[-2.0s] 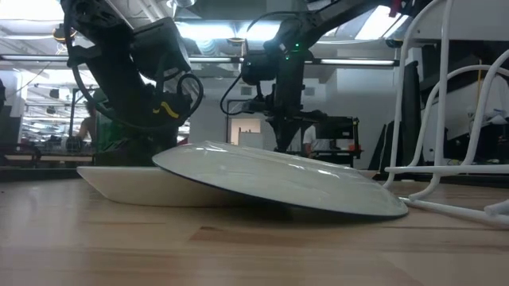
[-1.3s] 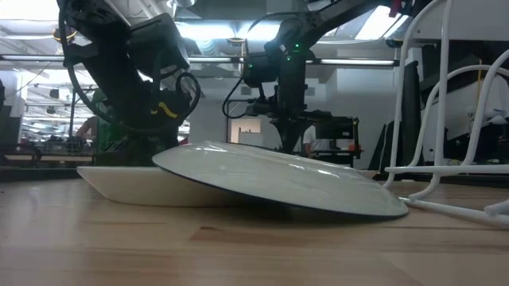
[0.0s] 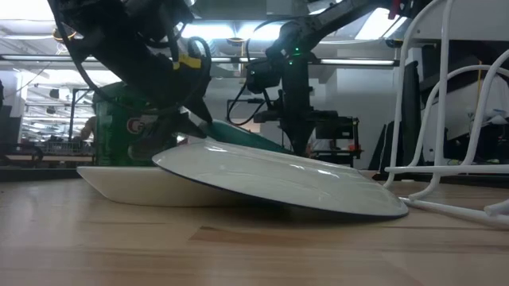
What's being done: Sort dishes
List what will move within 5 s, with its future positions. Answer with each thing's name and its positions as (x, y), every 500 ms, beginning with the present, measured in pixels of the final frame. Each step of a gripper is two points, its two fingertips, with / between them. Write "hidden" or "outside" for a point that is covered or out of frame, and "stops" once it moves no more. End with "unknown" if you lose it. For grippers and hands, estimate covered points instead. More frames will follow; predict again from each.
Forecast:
dark green plate: (248, 143) (248, 143) (248, 143) (248, 144) (248, 145) (247, 145) (246, 145) (250, 141) (255, 134) (258, 128) (255, 124)
robot's left gripper: (211, 121)/(206, 135) (211, 123)/(207, 134) (212, 123)/(206, 135) (213, 126)/(207, 137) (213, 127)/(206, 138) (216, 123)/(204, 143) (212, 126)/(203, 142) (213, 117)/(207, 130) (223, 100)/(220, 115) (235, 85)/(234, 100) (236, 91)/(235, 97)

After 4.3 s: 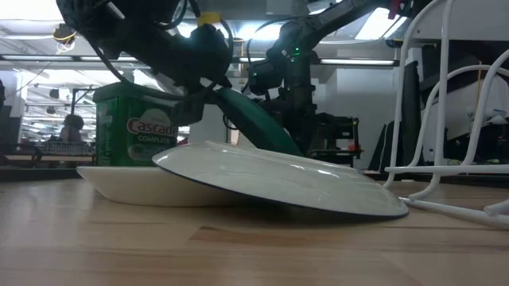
dark green plate: (259, 130) (255, 125) (254, 123) (254, 102) (257, 53) (262, 11) (269, 0) hidden hidden (445, 0) (445, 25)
robot's left gripper: (231, 87)/(229, 102) (237, 87)/(235, 101) (235, 92)/(234, 95) (228, 77)/(228, 80) (220, 48)/(221, 51) outside outside outside outside outside (383, 24)/(388, 21)
robot's right gripper: (299, 160)/(300, 160) (298, 161)/(299, 161) (297, 154)/(298, 154) (274, 89)/(275, 89) (300, 19)/(301, 20) outside outside outside outside outside outside

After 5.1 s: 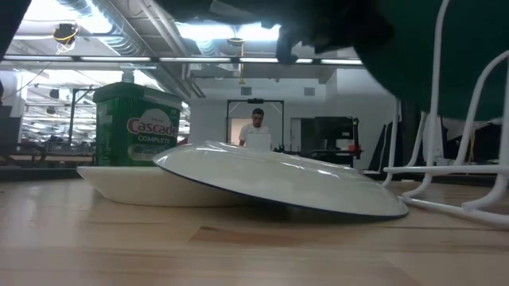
dark green plate: (445, 30) (456, 54) (493, 94) stops
robot's left gripper: (380, 36)/(386, 33) (397, 53)/(407, 46) (397, 48)/(422, 26) (398, 21)/outside (328, 53)/(343, 46) (260, 123)/(273, 119) (243, 148)/(257, 143) (243, 175)/(258, 170) (250, 177)/(264, 170) (254, 175)/(260, 172) (263, 170)/(263, 170)
robot's right gripper: outside (356, 3)/(356, 3) (355, 3)/(355, 3) (355, 3)/(355, 3) (360, 5)/(360, 5) (360, 7)/(360, 7) (358, 28)/(358, 28) (353, 73)/(354, 73) (368, 105)/(368, 105) (370, 110)/(370, 110) (370, 110)/(370, 110)

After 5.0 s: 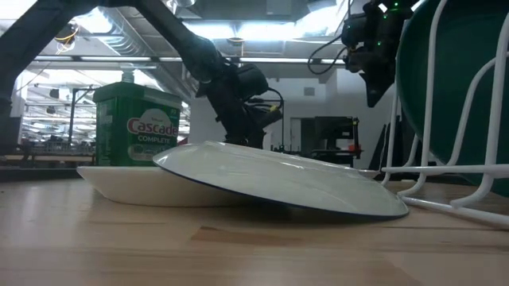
plain white plate: (312, 168) (312, 168) (312, 168) (312, 168) (312, 168) (312, 168) (312, 168) (321, 166) (318, 162) (305, 147) (296, 121)
robot's left gripper: (263, 170)/(263, 170) (262, 170)/(262, 170) (267, 166)/(267, 166) (261, 169)/(261, 169) (250, 176)/(256, 173) (245, 181)/(255, 175) (252, 187)/(257, 185) (270, 176)/(270, 175) (276, 160)/(276, 160) (271, 127)/(271, 127) (265, 105)/(265, 105)
robot's right gripper: (370, 110)/(370, 110) (347, 101)/(347, 101) (337, 97)/(338, 98) stops

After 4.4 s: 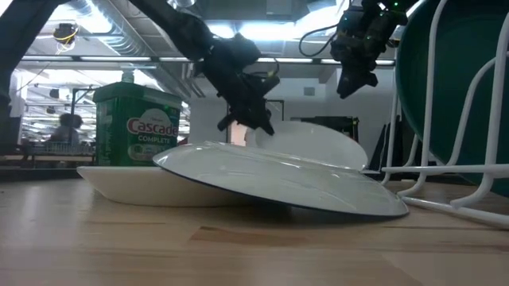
plain white plate: (307, 153) (298, 126) (289, 100) (284, 68) (287, 45) (293, 8) (293, 2) hidden hidden (418, 0) (437, 3)
robot's left gripper: (272, 133)/(272, 133) (267, 110)/(267, 110) (256, 77)/(256, 77) (255, 35)/(255, 35) (254, 4)/(254, 4) outside outside outside outside outside outside
robot's right gripper: (338, 96)/(341, 100) (337, 97)/(340, 101) (336, 79)/(340, 83) (338, 47)/(342, 52) (348, 49)/(352, 54) stops

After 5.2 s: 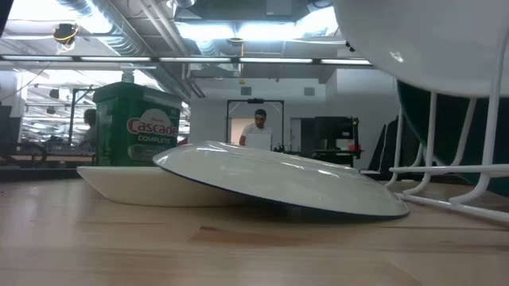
dark green plate: (493, 92) (490, 93) (487, 93) (485, 94) stops
plain white plate: (445, 4) (458, 35) (472, 66) (483, 92) (489, 95) stops
robot's left gripper: outside outside (428, 5)/(428, 5) (422, 12)/(431, 8) outside (368, 3)/outside (306, 55)/(308, 57) (189, 78)/(138, 97) (159, 77)/(95, 120) (167, 106)/(110, 159) (203, 139)/(169, 192)
robot's right gripper: (348, 49)/(352, 54) (347, 49)/(351, 53) (344, 53)/(348, 57) (338, 63)/(342, 67) (340, 66)/(344, 69) (341, 66)/(346, 69) (346, 64)/(350, 68) (333, 44)/(337, 50) (307, 5)/(312, 16) outside/(299, 9) outside/(290, 11)

